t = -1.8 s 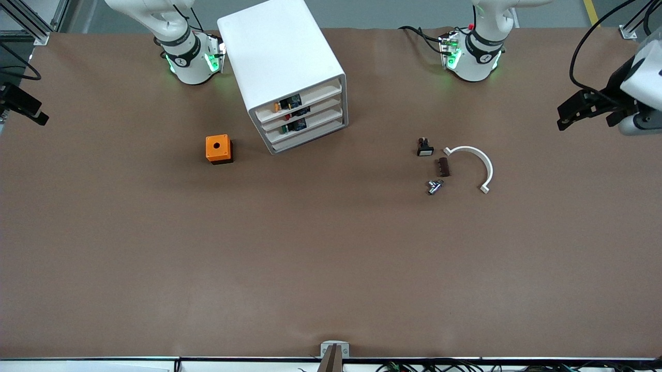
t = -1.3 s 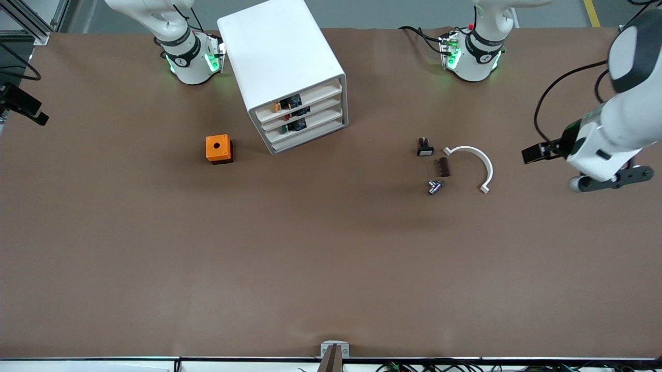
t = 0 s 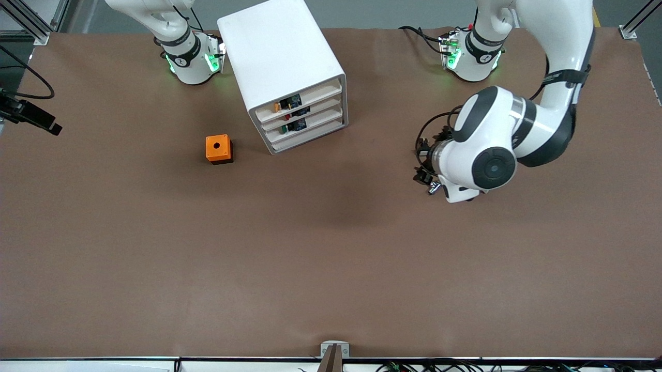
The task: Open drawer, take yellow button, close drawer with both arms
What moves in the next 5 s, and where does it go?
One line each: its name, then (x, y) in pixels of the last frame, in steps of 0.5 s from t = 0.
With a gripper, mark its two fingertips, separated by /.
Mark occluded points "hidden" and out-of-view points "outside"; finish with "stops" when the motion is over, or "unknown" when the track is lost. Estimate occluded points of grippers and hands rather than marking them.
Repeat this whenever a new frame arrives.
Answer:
yellow push button: (288, 103) (288, 103) (288, 103) (288, 103) (288, 103) (288, 103) (292, 113) (302, 134) (309, 149) stops
white drawer: (282, 64) (282, 64) (282, 64) (282, 64) (282, 64) (282, 64) (287, 74) (297, 95) (304, 110) stops
robot's left gripper: (417, 167)/(433, 138) (376, 145)/(381, 114) (352, 132)/(347, 107) (332, 115)/(326, 98) (322, 102)/(317, 89) (319, 99)/(316, 89) (318, 97)/(317, 94) (339, 133)/(338, 130) (343, 148)/(341, 138) (369, 167)/(365, 143) (386, 178)/(387, 150)
robot's right gripper: (22, 120)/(59, 131) (66, 127)/(95, 143) (98, 129)/(123, 149) (136, 128)/(159, 152) (164, 132)/(185, 157) (184, 136)/(203, 163) (202, 140)/(220, 169) (229, 139)/(246, 168) (259, 136)/(275, 163) (283, 134)/(299, 161) (297, 133)/(312, 158)

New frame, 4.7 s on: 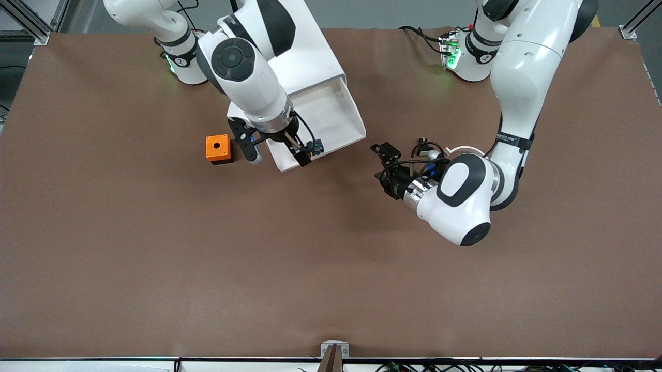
yellow push button: (309, 150) (309, 150) (309, 150) (300, 154) (265, 168) (231, 183) (184, 203) (133, 226) (129, 238) (142, 242) (147, 243)
white drawer: (304, 111) (304, 111) (304, 111) (304, 111) (304, 111) (304, 111) (301, 105) (291, 84) (285, 69) stops
robot's left gripper: (376, 171)/(372, 146) (390, 181)/(395, 152) (390, 180)/(403, 153) (379, 179)/(398, 155) (369, 184)/(392, 164) (342, 181)/(368, 167) (323, 158)/(349, 148) (312, 139)/(340, 131) (304, 126)/(330, 119) (299, 124)/(325, 115) (296, 125)/(322, 117)
robot's right gripper: (290, 134)/(306, 160) (300, 132)/(315, 157) (305, 135)/(318, 158) (310, 139)/(318, 151) (305, 142)/(312, 152) (250, 162)/(260, 171) (186, 190)/(198, 196) (133, 214)/(146, 218) (126, 230)/(138, 231) (138, 235)/(149, 236) (143, 235)/(154, 237)

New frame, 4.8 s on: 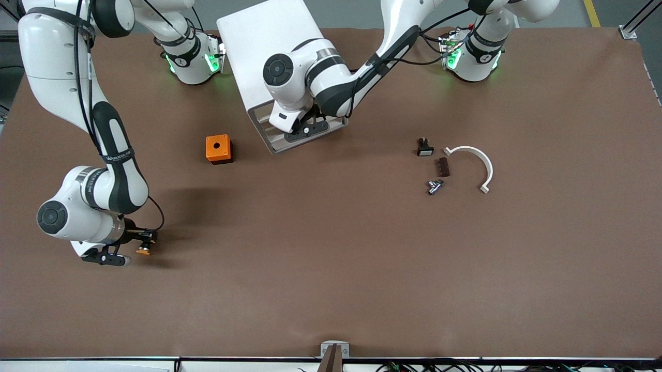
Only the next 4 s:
robot's left gripper: (296, 124)/(322, 116) (307, 145)/(334, 134) (365, 193)/(394, 177) (463, 205)/(497, 189) (525, 175)/(568, 166) (568, 127)/(617, 124) (566, 111)/(614, 110) (564, 109)/(612, 109) (553, 106)/(601, 106)
robot's right gripper: (142, 235)/(153, 237) (137, 237)/(156, 240) (98, 235)/(128, 236) (55, 209)/(90, 210) (27, 170)/(63, 174) (11, 145)/(50, 151) (11, 132)/(50, 139) stops

